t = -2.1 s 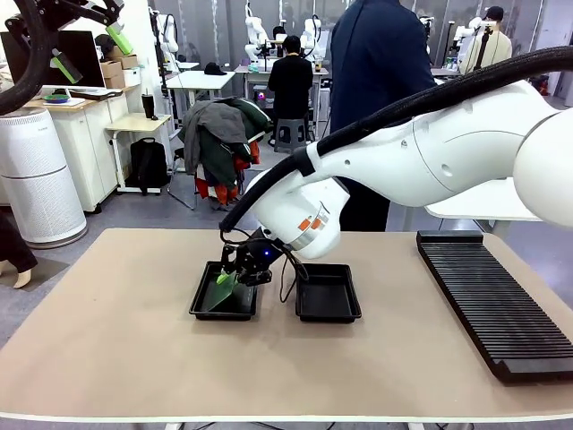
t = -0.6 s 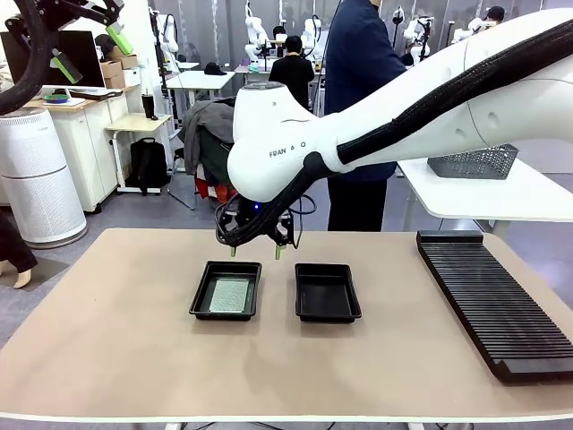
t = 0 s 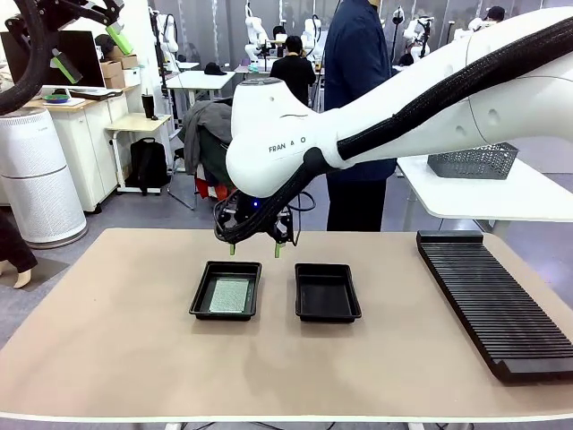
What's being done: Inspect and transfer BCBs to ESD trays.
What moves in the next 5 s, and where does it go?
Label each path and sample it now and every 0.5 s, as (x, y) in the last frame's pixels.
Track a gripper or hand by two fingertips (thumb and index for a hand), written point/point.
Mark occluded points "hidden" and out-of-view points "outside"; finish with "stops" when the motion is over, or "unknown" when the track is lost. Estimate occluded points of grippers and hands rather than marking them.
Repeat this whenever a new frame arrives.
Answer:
robot's left gripper: (128, 55)/(82, 79) (128, 55)/(82, 79) (128, 55)/(82, 79) (128, 55)/(82, 79) (147, 86)/(101, 105) (180, 136)/(136, 149) (211, 188)/(168, 198) (215, 223)/(174, 229) (223, 245)/(184, 249) (224, 264)/(187, 265) (220, 274)/(185, 273)
robot's right gripper: (274, 254)/(233, 251) (274, 255)/(233, 251) (274, 254)/(233, 251) (274, 254)/(233, 251) (278, 244)/(237, 238) (304, 229)/(263, 213) (324, 218)/(287, 193) (339, 215)/(306, 184) stops

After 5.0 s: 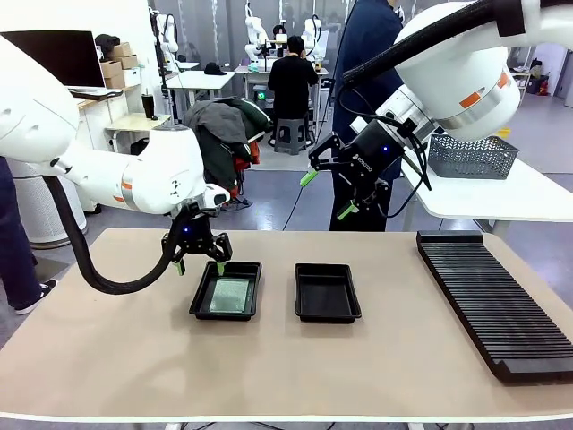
green circuit board: hidden hidden hidden hidden hidden hidden hidden (493, 234) (497, 278) stops
hand on the left: outside outside outside outside outside outside (369, 126)/(374, 134) (329, 178)/(338, 188) (321, 182)/(329, 191) (316, 183)/(325, 192) (312, 185)/(321, 193)
hand on the right: outside outside outside outside outside outside outside (494, 219)/(500, 226) (494, 261)/(501, 269) (497, 261)/(512, 270) (499, 261)/(522, 271)
robot's left gripper: (220, 274)/(185, 273) (223, 281)/(188, 279) (220, 286)/(185, 284) (218, 287)/(187, 285) (214, 290)/(188, 288) (211, 288)/(190, 287) (207, 290)/(194, 289) (201, 291)/(201, 291) stops

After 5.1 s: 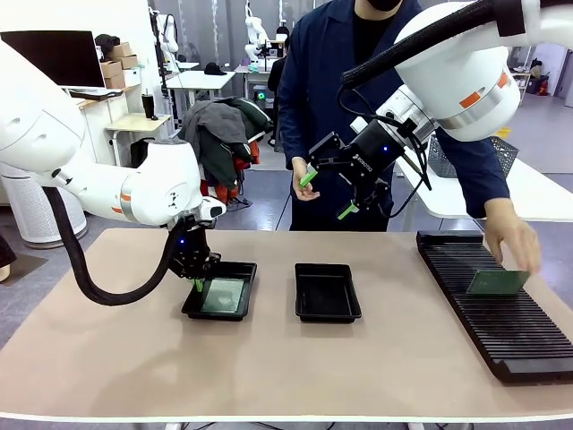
green circuit board: (223, 296) (216, 292) (202, 285) (173, 289) (139, 286) (127, 289) (126, 292) stops
black plastic tray: (220, 290) (213, 288) (198, 280) (167, 284) (132, 282) (120, 284) (118, 288) stops
hand on the left: (312, 185)/(320, 193) (322, 209)/(326, 213) (352, 198)/(349, 207) (401, 164)/(403, 174) outside outside outside outside outside outside outside
hand on the right: (500, 262)/(524, 271) (424, 176)/(433, 183) (402, 174)/(408, 178) outside outside outside outside (463, 149)/(473, 152) (471, 148)/(482, 148) (475, 147)/(487, 145) outside
robot's left gripper: (199, 290)/(198, 290) (194, 287)/(193, 287) (180, 278)/(179, 278) (148, 284)/(147, 284) (109, 284)/(108, 284) (100, 284)/(99, 284) (97, 289)/(96, 290) (104, 286)/(90, 290) (107, 272)/(77, 278) (104, 248)/(65, 247) (106, 233)/(66, 230)

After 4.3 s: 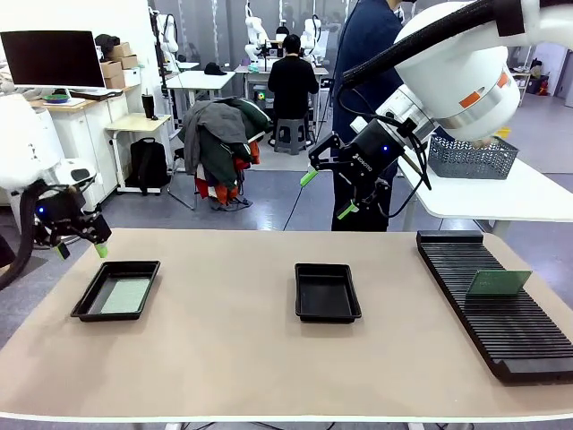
robot's left gripper: (103, 258)/(70, 259) (106, 238)/(67, 235) (105, 232)/(65, 228) stops
robot's right gripper: (336, 215)/(303, 184) (336, 215)/(303, 184) (336, 215)/(303, 184) (336, 215)/(303, 184) (336, 215)/(303, 184) (336, 215)/(303, 184) (391, 192)/(354, 170) (491, 146)/(469, 147) (530, 129)/(533, 148) (556, 131)/outside (571, 137)/outside

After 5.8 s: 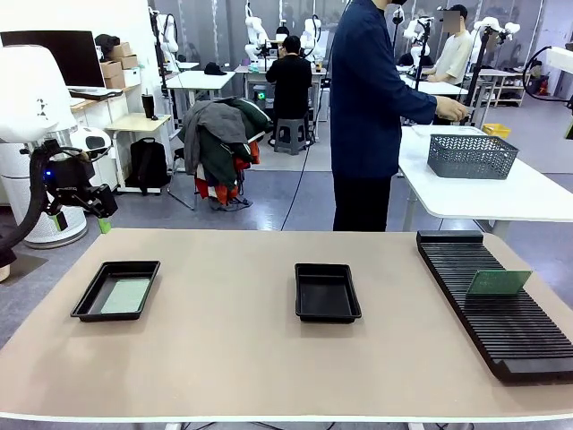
hand on the left: (466, 107)/(469, 112) (471, 100)/(473, 110) (474, 89)/(476, 105) (474, 95)/(473, 106) (473, 96)/(473, 106) (472, 95)/(472, 106) (469, 91)/(471, 102) (463, 87)/(466, 93) (458, 89)/(463, 96) (444, 104)/(446, 115) (421, 115)/(422, 125)
hand on the right: outside outside outside outside outside outside outside (450, 81)/(458, 83) (452, 91)/(461, 93) (447, 121)/(454, 125) (439, 134)/(447, 137)
robot's right gripper: outside (571, 142)/outside (541, 182)/(566, 206) (517, 221)/(540, 248) (503, 238)/(525, 265) (496, 255)/(515, 282) (491, 263)/(509, 289) (492, 265)/(507, 291) (492, 269)/(504, 289) (493, 272)/(502, 287) (494, 275)/(500, 286)

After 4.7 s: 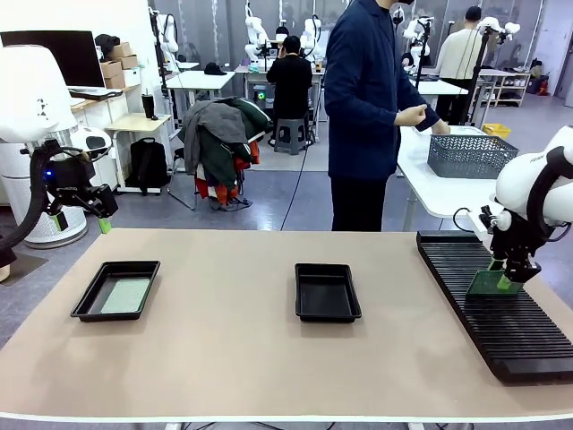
green circuit board: (498, 282) (498, 282) (497, 281) (498, 281) (503, 272) (535, 221) (554, 182) (565, 155) (565, 155) (550, 166) (500, 187)
hand on the left: (425, 106)/(424, 116) (419, 121)/(420, 131) (358, 185)/(353, 195) (361, 189)/(357, 198) (367, 194)/(364, 203) (373, 204)/(370, 213) (376, 207)/(373, 216) (380, 207)/(376, 216) (387, 204)/(383, 211) (388, 197)/(384, 204) (376, 195)/(379, 200)
robot's right gripper: (493, 273)/(501, 286) (496, 277)/(501, 285) (500, 280)/(502, 283) (501, 281)/(502, 282) (507, 272)/(507, 273) (542, 223)/(542, 224) (571, 169)/(571, 169) outside outside (568, 162)/(568, 162) (509, 183)/(509, 183)

